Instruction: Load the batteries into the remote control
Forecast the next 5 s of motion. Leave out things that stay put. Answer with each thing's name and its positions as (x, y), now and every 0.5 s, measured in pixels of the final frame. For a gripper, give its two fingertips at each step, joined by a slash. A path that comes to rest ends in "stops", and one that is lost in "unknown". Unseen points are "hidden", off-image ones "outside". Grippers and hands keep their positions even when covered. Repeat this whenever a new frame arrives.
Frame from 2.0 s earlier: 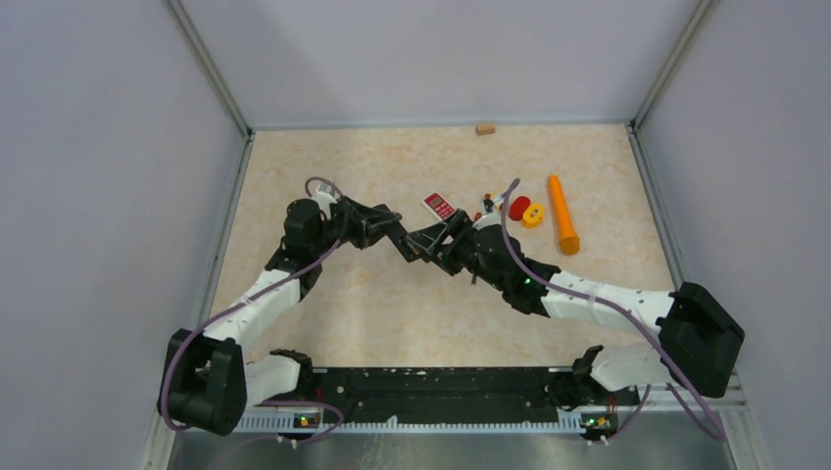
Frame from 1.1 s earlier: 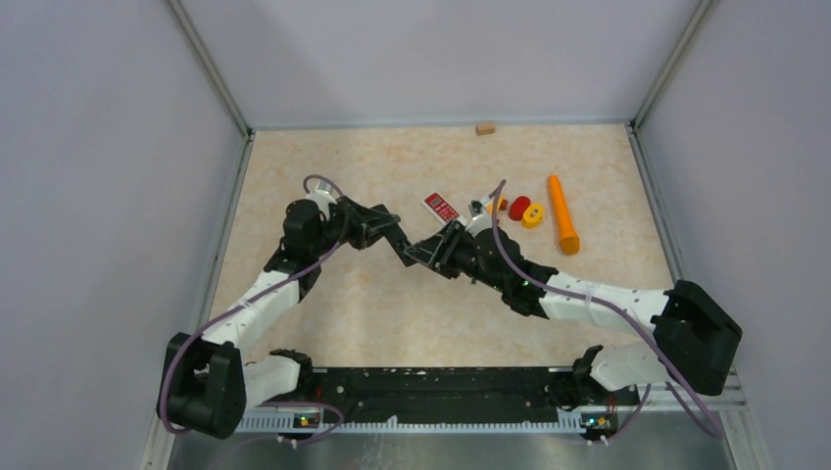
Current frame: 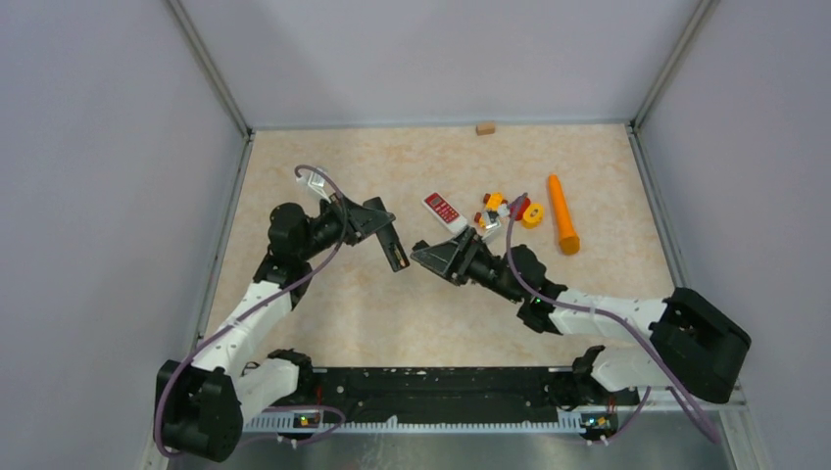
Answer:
black remote control: (387, 234) (383, 231) (380, 231) (371, 226) (355, 228) (350, 229) (348, 230) (344, 228) (331, 233) (323, 237) (323, 236)
small dark battery: (474, 275) (474, 275) (474, 275) (474, 275) (474, 275) (471, 275) (465, 274) (430, 264) stops
robot's left gripper: (391, 216)/(393, 215) (390, 211)/(391, 212) (391, 213)/(392, 215) (369, 206)/(371, 206) (353, 210)/(356, 210) (349, 211)/(353, 211) (348, 211)/(352, 211) (345, 211)/(349, 210) (322, 217)/(325, 215) (316, 223)/(320, 220) (315, 222)/(318, 219)
robot's right gripper: (413, 252)/(421, 259) (425, 251)/(441, 243) (402, 249)/(415, 238) (428, 238)/(446, 236) (475, 270)/(485, 271) (477, 274)/(478, 274) (478, 278)/(480, 279) (469, 259)/(484, 261) (422, 253)/(430, 244) (422, 248)/(438, 246) (418, 259)/(440, 262)

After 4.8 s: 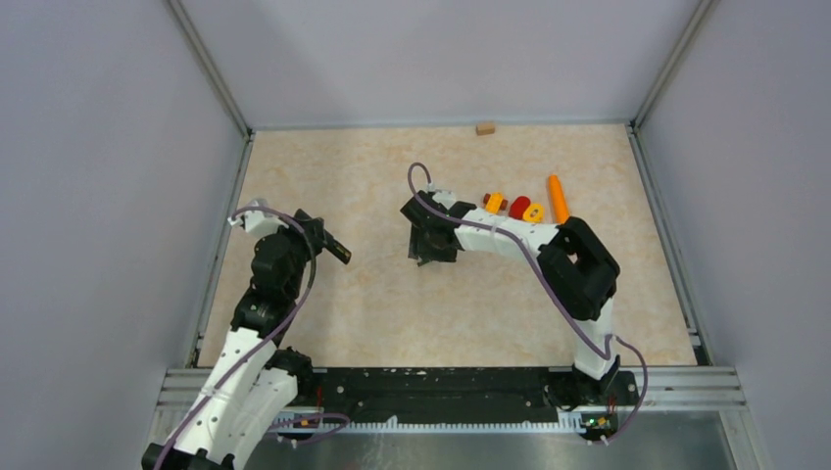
black remote control: (323, 236) (322, 236) (322, 236) (322, 236) (329, 235) (361, 230) (376, 222) (383, 212) stops
small dark battery: (425, 262) (426, 265) (429, 269) (432, 272) (431, 266) (432, 230) (421, 225) (405, 236) stops
robot's left gripper: (315, 222)/(319, 219) (314, 222)/(318, 219) (314, 221)/(317, 219) (314, 221)/(317, 219) (316, 221)/(319, 219) (356, 218)/(360, 216) (388, 196)/(389, 195) stops
robot's right gripper: (417, 256)/(439, 258) (418, 259)/(439, 263) (430, 263)/(437, 264) (431, 265)/(436, 266) (433, 268)/(434, 268) (436, 234)/(437, 234) (407, 196)/(408, 196) (390, 215)/(391, 215) (394, 219)/(395, 218) (390, 228)/(394, 225) (384, 227)/(405, 214)

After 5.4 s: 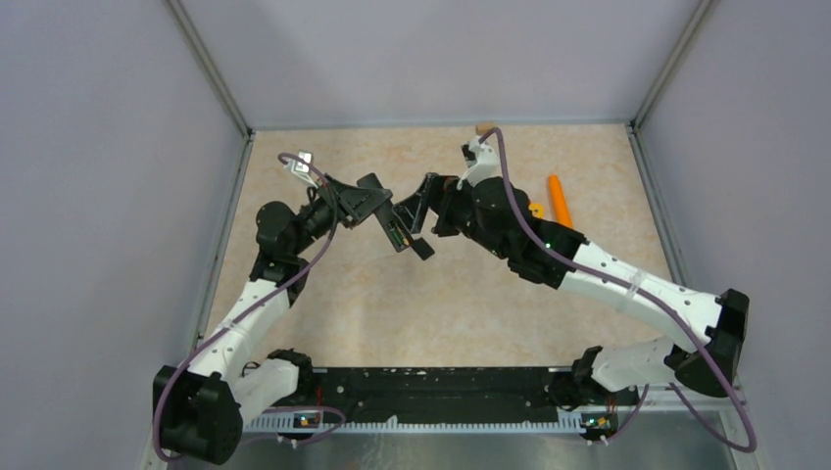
black remote control: (384, 213) (384, 209) (381, 206) (380, 204) (380, 204) (379, 204) (379, 204) (380, 205) (366, 219) (346, 239) (339, 243)
small dark battery: (401, 236) (404, 234) (402, 229) (401, 229) (400, 229) (400, 229) (399, 229) (399, 229) (384, 241) (365, 257) (358, 262)
robot's left gripper: (389, 191)/(389, 190) (386, 188)/(387, 187) (383, 184)/(384, 182) (383, 183)/(384, 182) (384, 183)/(384, 182) (383, 183)/(384, 181) (383, 183)/(384, 182) (384, 184)/(384, 183) (381, 191)/(382, 190) (341, 224)/(344, 221) (334, 229)/(337, 226)
robot's right gripper: (395, 206)/(430, 205) (393, 206)/(416, 219) (387, 211)/(406, 227) (385, 211)/(398, 227) (385, 212)/(392, 224) (384, 216)/(388, 224) (394, 221)/(401, 233) (397, 225)/(400, 228) (399, 231)/(412, 238) (412, 234)/(435, 230) (422, 263)/(443, 253)

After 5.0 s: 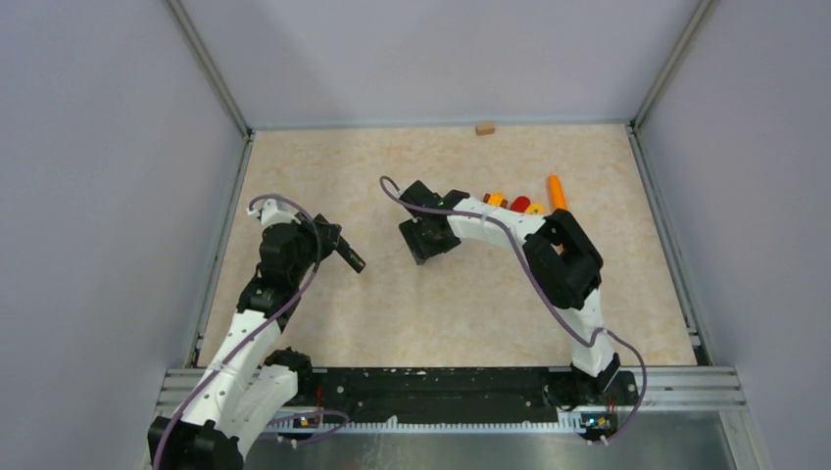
black remote control: (339, 243) (339, 243) (339, 243) (348, 240) (366, 229) (375, 222) (377, 213) (377, 212) (377, 214) stops
black battery cover: (422, 248) (422, 248) (422, 248) hidden hidden (416, 246) (404, 225) (400, 232) hidden hidden hidden
small dark battery: (357, 262) (357, 262) (357, 262) (366, 260) (384, 251) (393, 245) (395, 235) (395, 232) hidden hidden hidden
robot's left gripper: (334, 229)/(337, 226) (334, 229)/(337, 226) (333, 228)/(337, 226) (345, 224)/(348, 222) (370, 210)/(372, 210) (379, 202)/(381, 202) (378, 193)/(379, 193) (377, 191)/(378, 190) (378, 196)/(379, 194) stops
robot's right gripper: (421, 262)/(442, 252) (422, 259)/(437, 250) (420, 254)/(429, 248) (424, 248)/(434, 242) (430, 225)/(440, 217) (421, 258)/(426, 247) (407, 237)/(415, 227) (403, 242)/(414, 233) (398, 241)/(408, 233) stops

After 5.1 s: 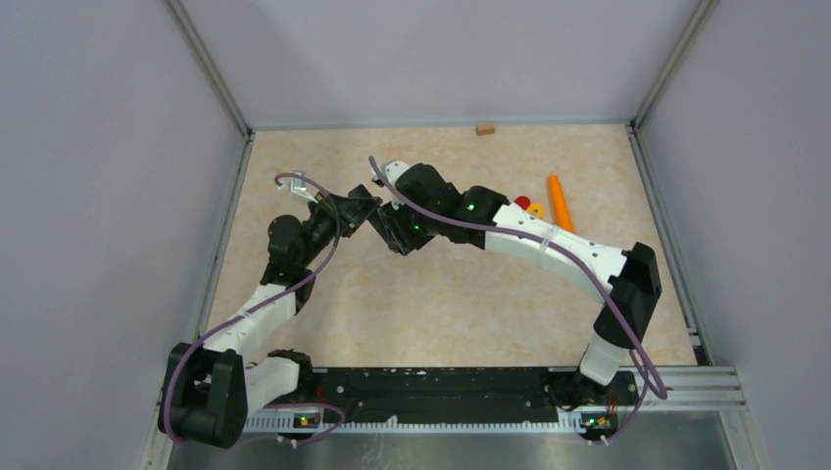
black remote control: (378, 219) (378, 222) (378, 223) (377, 225) (384, 232) (388, 238) (385, 237) (382, 232) (387, 230) (406, 227) (424, 224)
robot's left gripper: (379, 199)/(380, 198) (380, 203)/(381, 201) (380, 205)/(381, 203) (379, 207)/(380, 205) (388, 214)/(389, 213) (391, 221)/(392, 220) (395, 218)/(396, 217) (392, 212)/(392, 211) (392, 211)/(392, 211) (391, 215)/(393, 217) (329, 220)/(357, 206)
robot's right gripper: (392, 245)/(402, 237) (391, 248)/(402, 239) (389, 249)/(400, 241) (386, 249)/(397, 242) (372, 244)/(391, 232) (402, 259)/(424, 240) (394, 260)/(402, 253) (385, 248)/(387, 248) (378, 245)/(382, 243) (378, 241)/(378, 241) (422, 229)/(424, 229)

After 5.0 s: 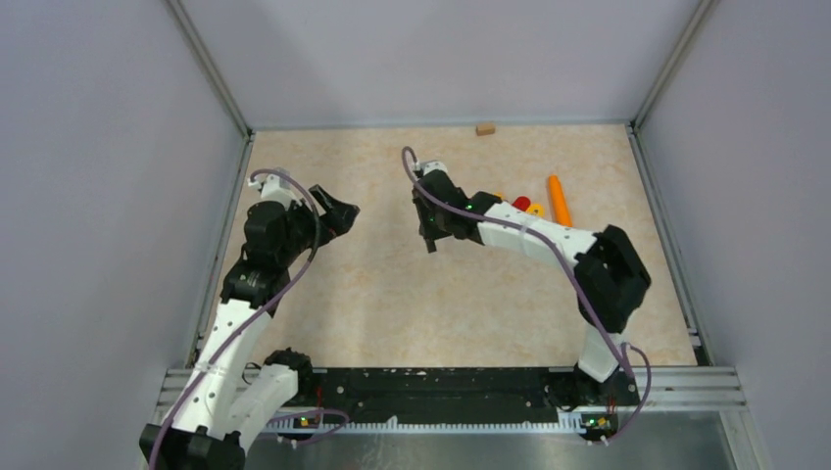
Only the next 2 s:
black remote control: (426, 223) (433, 249) stops
robot's left gripper: (327, 222)/(356, 208) (320, 231)/(351, 216) (298, 221)/(332, 203) (287, 225)/(323, 207) (255, 239)/(294, 222)
robot's right gripper: (424, 231)/(426, 230) (441, 252)/(445, 250) (427, 265)/(436, 258) (428, 257)/(457, 243) (532, 206)/(580, 205)

